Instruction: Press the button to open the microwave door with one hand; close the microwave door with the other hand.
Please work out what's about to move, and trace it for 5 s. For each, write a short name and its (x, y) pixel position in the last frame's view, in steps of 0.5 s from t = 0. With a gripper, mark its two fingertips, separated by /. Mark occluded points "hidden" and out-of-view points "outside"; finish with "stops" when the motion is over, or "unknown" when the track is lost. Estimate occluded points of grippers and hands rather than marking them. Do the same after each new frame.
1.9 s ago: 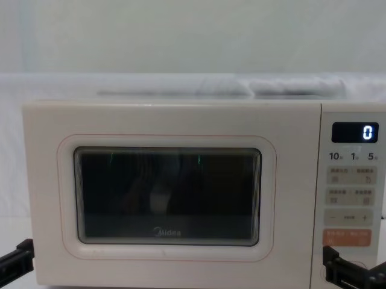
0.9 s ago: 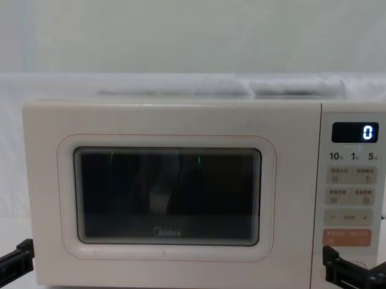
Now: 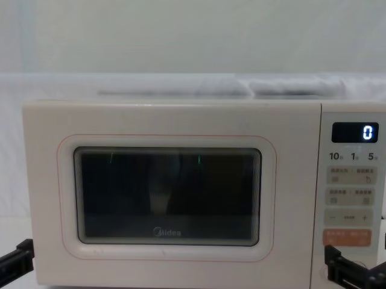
right gripper: (329, 252)/(385, 240) (342, 249)/(376, 243) (360, 248)/(367, 247) (359, 247)/(367, 246) (355, 246)/(362, 244) (336, 262)/(343, 261) (335, 269)/(342, 269) (334, 274)/(341, 274) stops

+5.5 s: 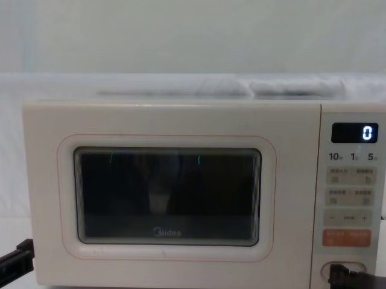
cream microwave door with window: (172, 196) (170, 200) (169, 204) (89, 210) (23, 208) stops
right gripper: (333, 271)/(340, 271) (328, 271)/(335, 271) (324, 270)/(330, 270) (326, 269)/(333, 269) (334, 269)/(341, 269) (348, 257)/(355, 257) (362, 245)/(370, 245) (371, 238)/(378, 238) outside outside outside

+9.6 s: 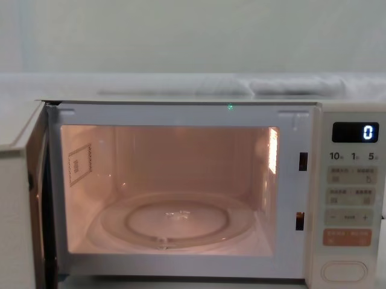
cream microwave door with window: (23, 208) (23, 208) (23, 208) (23, 208) (103, 209) (156, 206) (172, 202) (176, 200) (176, 198) stops
left gripper: outside outside outside outside (58, 152)/(52, 149) (126, 150)/(120, 147) (159, 138)/(153, 135) (184, 128)/(178, 126) (210, 126)/(204, 124) (237, 118)/(231, 116) (265, 118)/(259, 116)

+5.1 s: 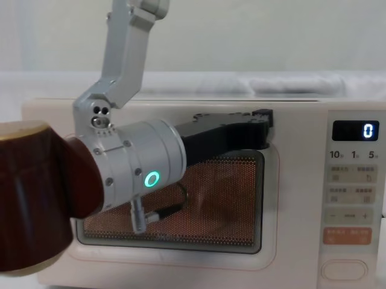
left gripper: (271, 118)/(265, 116) (279, 114)/(273, 113) (274, 115)/(268, 113) (269, 116)/(262, 114) (270, 112)/(264, 110) (283, 96)/(277, 94) (225, 115)/(218, 113) (142, 137)/(136, 135) outside outside outside

